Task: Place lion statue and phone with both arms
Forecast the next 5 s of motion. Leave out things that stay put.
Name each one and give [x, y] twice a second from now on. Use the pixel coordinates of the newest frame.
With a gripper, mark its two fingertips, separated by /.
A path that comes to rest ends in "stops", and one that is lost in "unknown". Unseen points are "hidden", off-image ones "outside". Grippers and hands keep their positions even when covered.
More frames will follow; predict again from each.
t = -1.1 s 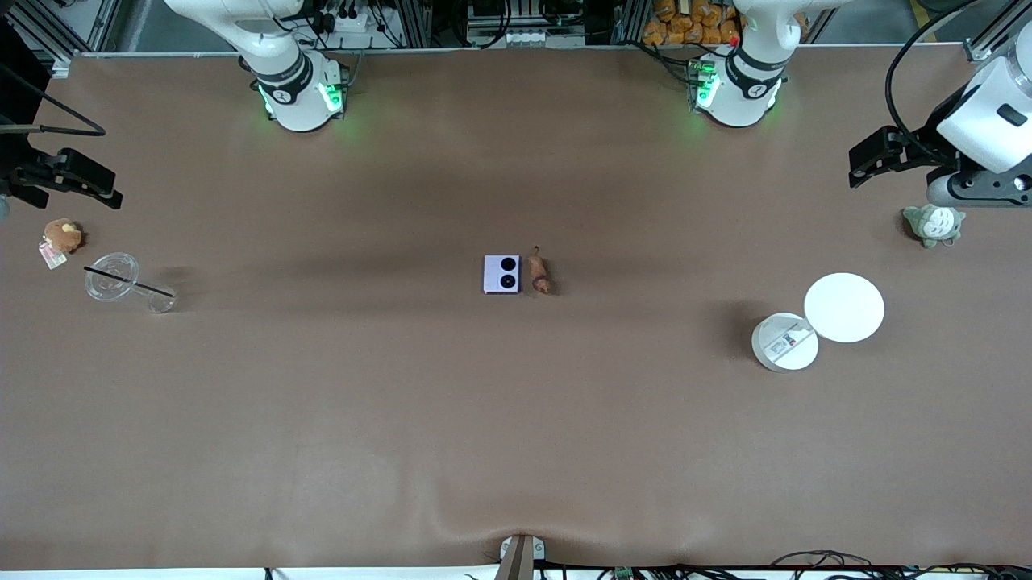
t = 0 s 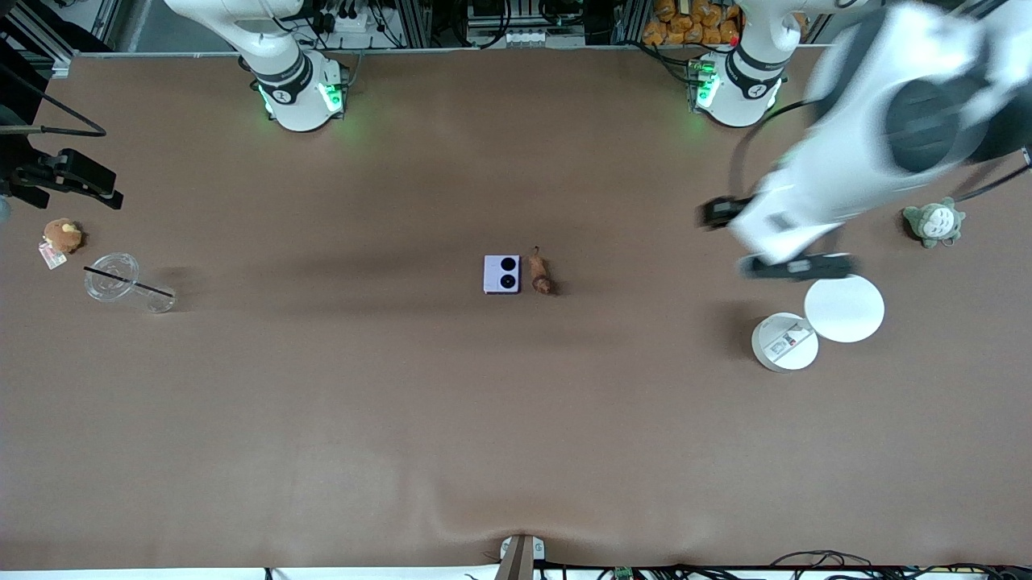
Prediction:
brown lion statue: [539, 272] [539, 272] hidden hidden hidden hidden hidden [719, 337] stops
robot's left gripper: [712, 228]/[772, 227] [560, 260]/[610, 252] [518, 282]/[560, 268] [520, 285]/[557, 271] [537, 292]/[554, 286] [612, 336]/[629, 330] [687, 358]/[705, 353] [710, 359]/[728, 356] [712, 361]/[729, 357] [723, 363]/[741, 359] [724, 371]/[767, 362]
robot's right gripper: [51, 203]/[119, 203] [51, 203]/[119, 203] [51, 203]/[119, 203] [51, 203]/[119, 203] [51, 203]/[119, 203] [86, 217]/[153, 213] [266, 290]/[321, 282] [378, 301]/[427, 297] [460, 280]/[502, 272] [474, 282]/[515, 276] [479, 282]/[519, 279]

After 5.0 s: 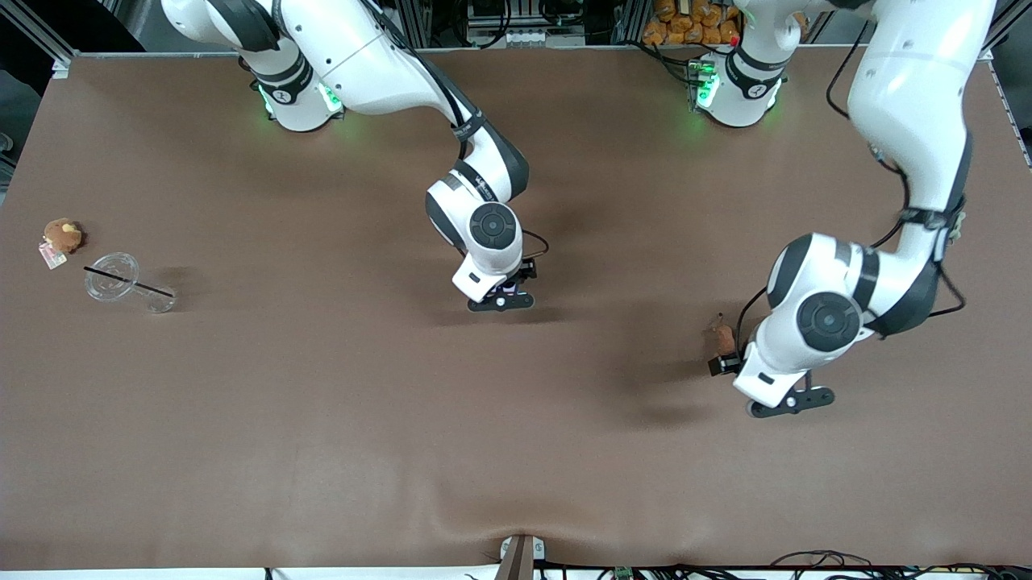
lavender folded phone: hidden hidden hidden hidden [300, 335] [217, 325] [206, 308] stops
robot's left gripper: [724, 371]/[768, 362] [740, 353]/[795, 340] [781, 300]/[842, 283] [839, 253]/[901, 233] [902, 212]/[965, 198] [895, 201]/[961, 190] [882, 190]/[949, 182] stops
robot's right gripper: [479, 282]/[519, 279] [479, 281]/[519, 278] [484, 282]/[518, 281] [411, 312]/[450, 316] [276, 349]/[317, 348] [185, 330]/[223, 328] [193, 307]/[227, 306] [191, 305]/[225, 305] [185, 309]/[224, 309] [128, 340]/[177, 337] [52, 292]/[111, 286]

